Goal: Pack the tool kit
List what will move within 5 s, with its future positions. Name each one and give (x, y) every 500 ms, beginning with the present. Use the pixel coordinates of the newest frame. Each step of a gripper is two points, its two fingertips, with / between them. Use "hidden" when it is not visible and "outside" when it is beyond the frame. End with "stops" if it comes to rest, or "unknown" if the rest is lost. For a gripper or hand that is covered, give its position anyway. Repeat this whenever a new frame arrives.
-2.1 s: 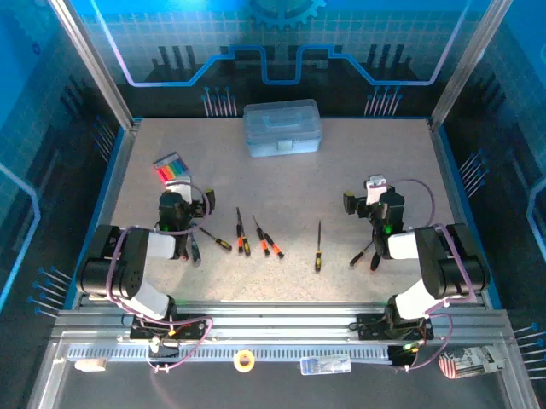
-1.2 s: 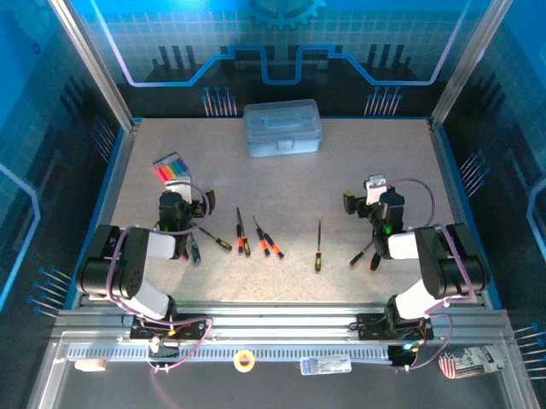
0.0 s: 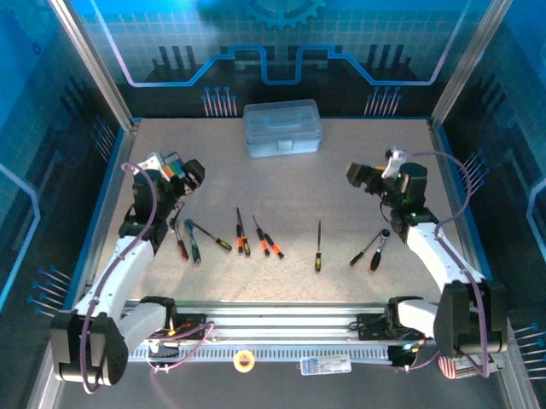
blue plastic toolbox with clear lid: (282, 128) (282, 128) (282, 128) (282, 128) (282, 128) (287, 133) (293, 139) (299, 145) (297, 149) (297, 164) (302, 178)
robot's left gripper: (174, 178)/(196, 164) (189, 191)/(207, 174) (222, 144)/(242, 132) (236, 135)/(256, 125) (240, 132)/(258, 122) (244, 146)/(259, 136) (280, 175)/(297, 167) (257, 130)/(283, 126) (261, 141)/(284, 142) (267, 171)/(288, 168) (274, 185)/(294, 182)
robot's right gripper: (351, 164)/(373, 168) (331, 180)/(351, 185) (332, 186)/(353, 191) (331, 188)/(354, 192) (328, 185)/(350, 189) (327, 180)/(348, 184) (330, 173)/(351, 177) (332, 183)/(353, 189) (332, 189)/(354, 196) (326, 184)/(346, 191) (310, 167)/(326, 171)

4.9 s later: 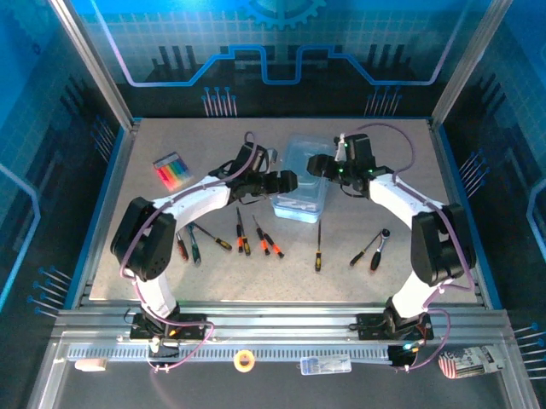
blue plastic toolbox with clear lid: (303, 178) (296, 179) (296, 179) (296, 179) (296, 179) (295, 180) (294, 180) (293, 180) stops
robot's left gripper: (274, 187)/(295, 184) (259, 177)/(286, 176) (239, 175)/(265, 172) (247, 153)/(275, 149) (271, 165)/(298, 166) (269, 170)/(296, 173) (267, 173)/(293, 176) (269, 175)/(294, 176) (268, 175)/(290, 175) stops
robot's right gripper: (310, 165)/(328, 170) (304, 171)/(321, 174) (319, 167)/(338, 170) (323, 179)/(341, 181) (319, 178)/(336, 183) (318, 179)/(334, 185) (320, 180)/(336, 185) (321, 174)/(334, 182) (317, 181)/(327, 190) (314, 178)/(322, 188) (312, 179)/(318, 190)

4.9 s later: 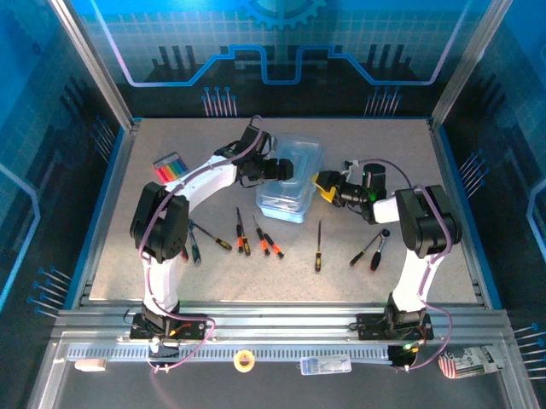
blue plastic toolbox with clear lid: (290, 178) (289, 178) (288, 177) (288, 177) (289, 176) (290, 176) (293, 174) (296, 172) (299, 170) stops
robot's left gripper: (267, 175)/(288, 174) (267, 175)/(288, 174) (266, 175)/(286, 173) (265, 175)/(286, 173) (267, 174)/(287, 172) (267, 173)/(287, 171) (267, 173)/(287, 171) (271, 173)/(290, 169) (277, 170)/(294, 163) (278, 171)/(292, 162) (276, 170)/(290, 161)
robot's right gripper: (312, 179)/(318, 190) (311, 177)/(315, 188) (312, 176)/(313, 187) (312, 175)/(313, 186) (317, 173)/(317, 184) (328, 172)/(329, 183) (333, 175)/(340, 185) (330, 174)/(339, 184) (323, 159)/(332, 167) (313, 163)/(320, 168) (311, 161)/(316, 167)

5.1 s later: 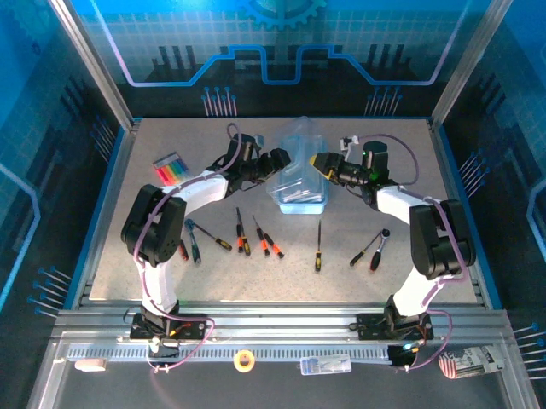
blue plastic toolbox with clear lid: (299, 167) (299, 167) (298, 167) (297, 168) (296, 170) (296, 167) (294, 166) (290, 165) stops
robot's left gripper: (275, 171)/(289, 161) (275, 171)/(289, 160) (276, 171)/(289, 161) (275, 171)/(289, 161) (272, 173)/(291, 160) (256, 165)/(276, 153) (230, 176)/(252, 163) (226, 183)/(248, 170) (220, 184)/(242, 171) (216, 184)/(238, 172) (219, 178)/(241, 166)
robot's right gripper: (310, 161)/(315, 167) (310, 161)/(316, 167) (310, 162)/(315, 168) (309, 162)/(311, 169) (311, 165)/(311, 169) (309, 159)/(309, 162) (290, 152)/(293, 155) (268, 150)/(272, 152) (260, 153)/(266, 155) (322, 141)/(331, 144) (329, 177)/(339, 179)

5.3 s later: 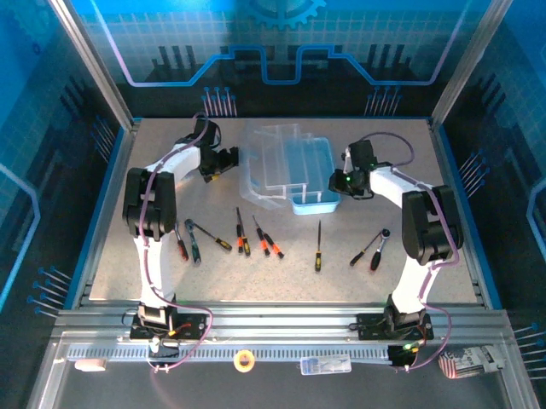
black-handled ratchet wrench: (380, 251) (380, 251) (380, 251) (380, 251) (380, 251) (380, 251) (381, 251) (382, 247) (380, 237) (354, 206) (318, 172)
robot's left gripper: (218, 175)/(240, 164) (214, 181)/(235, 169) (206, 187)/(228, 173) (193, 193)/(214, 175) (230, 201)/(249, 191) (244, 210)/(261, 202) (247, 212)/(263, 202) (248, 209)/(264, 200) (248, 212)/(266, 201) (235, 212)/(256, 201) (223, 223)/(243, 212)
robot's right gripper: (332, 186)/(338, 188) (337, 190)/(340, 191) (329, 188)/(334, 190) (328, 171)/(342, 173) (372, 215)/(385, 220) (378, 247)/(388, 254) (378, 244)/(386, 250) (383, 247)/(385, 248) (385, 231)/(386, 232) (358, 197)/(360, 198) (315, 165)/(316, 165)

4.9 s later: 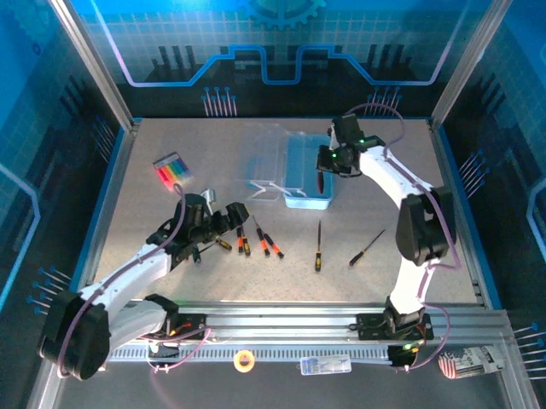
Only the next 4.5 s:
black-handled ratchet wrench: (320, 172) (310, 174) (306, 175) (304, 176) stops
robot's left gripper: (226, 223)/(246, 212) (219, 222)/(239, 211) (219, 224)/(239, 212) (219, 222)/(240, 210) (218, 220)/(239, 207) (191, 229)/(214, 212) (171, 229)/(183, 217) (166, 232)/(175, 222) (173, 228)/(180, 222) (175, 231)/(184, 223)
robot's right gripper: (320, 165)/(321, 165) (307, 165)/(308, 166) (306, 170)/(307, 170) (306, 170)/(309, 171) (309, 164)/(313, 165) (323, 165)/(328, 167) (309, 194)/(313, 195) (306, 198)/(309, 198) stops

